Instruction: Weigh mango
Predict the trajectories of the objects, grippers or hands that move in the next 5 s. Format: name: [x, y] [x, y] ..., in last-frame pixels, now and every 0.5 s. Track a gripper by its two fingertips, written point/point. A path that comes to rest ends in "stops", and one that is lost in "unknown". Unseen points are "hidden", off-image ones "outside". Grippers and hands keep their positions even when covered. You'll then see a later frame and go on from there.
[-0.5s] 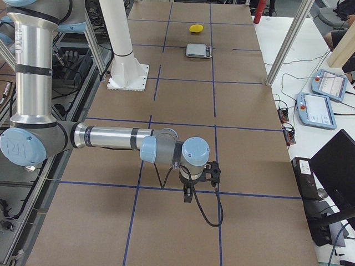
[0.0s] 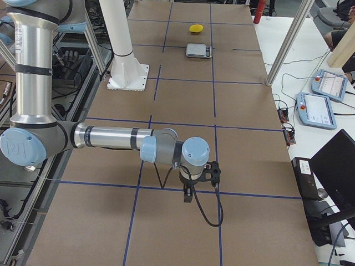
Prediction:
yellow mango: [196, 28] [196, 28] [196, 28] [196, 28] [196, 28] [196, 28] [196, 26] [195, 22] [197, 28] [200, 37] [200, 41]
right gripper: outside outside [202, 13]/[202, 11] [201, 17]/[201, 14] [199, 23]/[199, 19] [197, 29]/[197, 25] [195, 29]/[195, 25] [195, 25]/[195, 21] [197, 32]/[197, 28] [200, 40]/[200, 36] [200, 43]/[200, 39]

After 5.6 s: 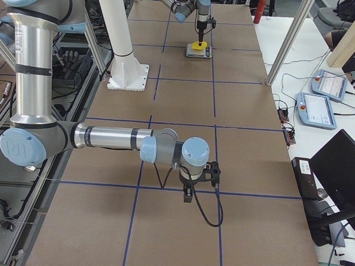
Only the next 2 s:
right gripper: [200, 46]/[200, 42] [207, 25]/[207, 21] outside outside outside

